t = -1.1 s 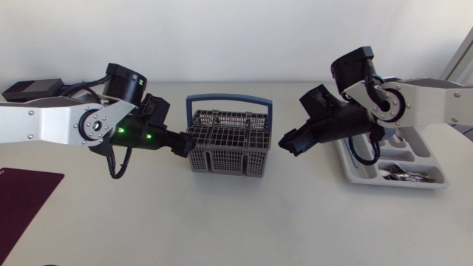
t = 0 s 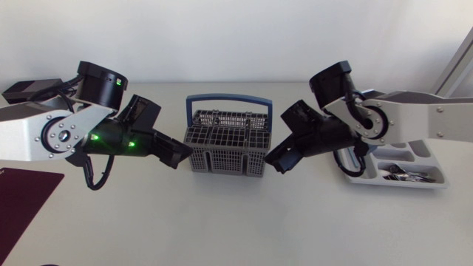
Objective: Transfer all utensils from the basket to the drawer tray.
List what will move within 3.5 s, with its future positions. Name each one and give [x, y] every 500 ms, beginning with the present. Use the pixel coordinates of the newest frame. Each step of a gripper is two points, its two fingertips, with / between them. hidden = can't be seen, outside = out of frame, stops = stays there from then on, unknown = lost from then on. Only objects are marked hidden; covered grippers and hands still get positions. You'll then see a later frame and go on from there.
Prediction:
robot's left gripper: [171, 139]/[194, 152] [169, 143]/[192, 157] [160, 137]/[185, 152] [130, 132]/[159, 147] [91, 131]/[126, 144] [72, 146]/[112, 156] [64, 162]/[104, 166] [58, 161]/[99, 164]
robot's right gripper: [264, 163]/[282, 148] [267, 156]/[285, 144] [270, 157]/[291, 141] [308, 147]/[336, 130] [354, 145]/[391, 134] [376, 157]/[420, 149] [376, 160]/[421, 155] [373, 164]/[415, 163]

